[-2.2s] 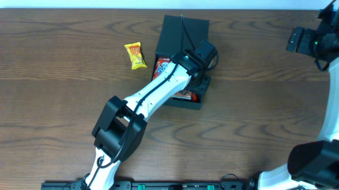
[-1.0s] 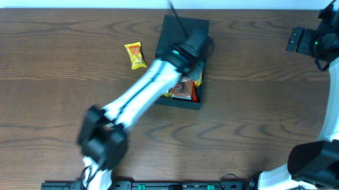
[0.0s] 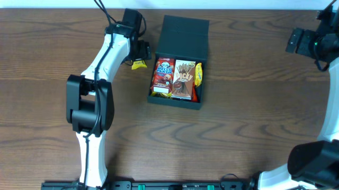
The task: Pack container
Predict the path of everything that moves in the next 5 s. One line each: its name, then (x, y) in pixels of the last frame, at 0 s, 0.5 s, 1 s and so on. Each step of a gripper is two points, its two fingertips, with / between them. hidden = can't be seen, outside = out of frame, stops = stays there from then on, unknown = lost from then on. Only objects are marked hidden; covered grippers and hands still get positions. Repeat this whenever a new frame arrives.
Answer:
yellow snack packet: (136, 55) (135, 54) (134, 52) (138, 39) hidden (197, 85) (193, 91) stops
robot's left gripper: (129, 53)/(150, 50) (134, 58)/(146, 57) (135, 61)/(141, 61) (144, 36)/(150, 36) (186, 66)/(192, 67) (197, 86)/(201, 87) (193, 89)/(208, 92) (194, 82)/(203, 84) (197, 84)/(197, 84) (200, 88)/(200, 88) (202, 87)/(202, 88)

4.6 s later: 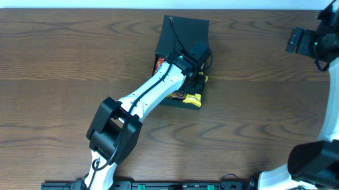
robot's left gripper: (200, 88)/(201, 88) (202, 88)/(202, 88) (201, 87)/(201, 88) (205, 74)/(206, 74) (206, 83)/(206, 83) (206, 84)/(206, 84) (204, 84)/(204, 84) (182, 31)/(183, 31) (135, 25)/(135, 25) (147, 40)/(147, 39) (155, 43)/(155, 43)
robot's right gripper: (290, 41)/(320, 49) (290, 42)/(320, 50) (290, 42)/(320, 50) (290, 42)/(320, 50) (290, 42)/(320, 50) (290, 42)/(320, 50) (290, 42)/(320, 50) (290, 42)/(312, 47) (252, 39)/(252, 39) (222, 52)/(222, 52) (208, 57)/(208, 57)

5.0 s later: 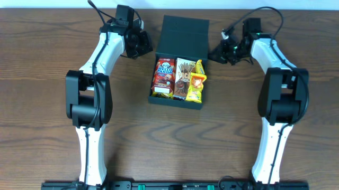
dark green box with hinged lid: (180, 62) (180, 62) (180, 62) (179, 59) (179, 54) (178, 52) (177, 51) (177, 57) (175, 87) (175, 84) (175, 84)
robot's left gripper: (155, 43)/(155, 43) (159, 45)/(160, 44) (156, 39)/(157, 39) (159, 44)/(160, 43) (159, 32)/(160, 32) (158, 27)/(158, 27) (158, 19)/(158, 18) (163, 20)/(163, 20) (161, 26)/(161, 26) (168, 39)/(168, 39) (187, 84)/(188, 84)
robot's right gripper: (208, 57)/(208, 57) (204, 56)/(204, 56) (206, 51)/(206, 51) (202, 50)/(202, 50) (197, 48)/(197, 48) (197, 43)/(197, 43) (197, 29)/(197, 29) (189, 29)/(189, 29) (192, 25)/(192, 25) (227, 41)/(227, 41) (254, 60)/(254, 60)

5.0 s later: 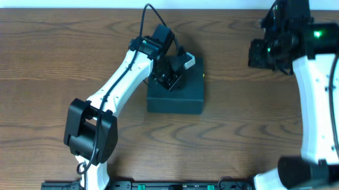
robot's left gripper: (187, 84)/(188, 84) (185, 88)/(185, 88) (185, 89)/(185, 89) (185, 89)/(185, 89) (184, 88)/(185, 89) (170, 57)/(171, 57) (104, 29)/(127, 29) (103, 36)/(128, 35) (95, 44)/(121, 43) (58, 42)/(95, 43) (54, 99)/(90, 98)
robot's right gripper: (254, 60)/(254, 60) (204, 103)/(204, 103) (187, 118)/(187, 118) (182, 112)/(182, 112) (183, 112)/(183, 112) (246, 70)/(246, 70) (252, 62)/(275, 74) (248, 72)/(273, 85) (246, 85)/(271, 97) stops

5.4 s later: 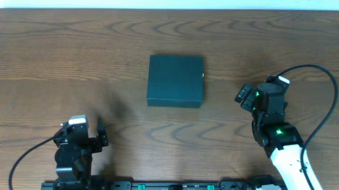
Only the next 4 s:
robot's left gripper: (70, 117)/(101, 115) (76, 121)/(104, 118) stops
robot's right gripper: (246, 86)/(271, 98) (246, 86)/(271, 98) (246, 86)/(271, 98) (246, 86)/(271, 98) (260, 90)/(287, 102) (241, 113)/(265, 119) stops

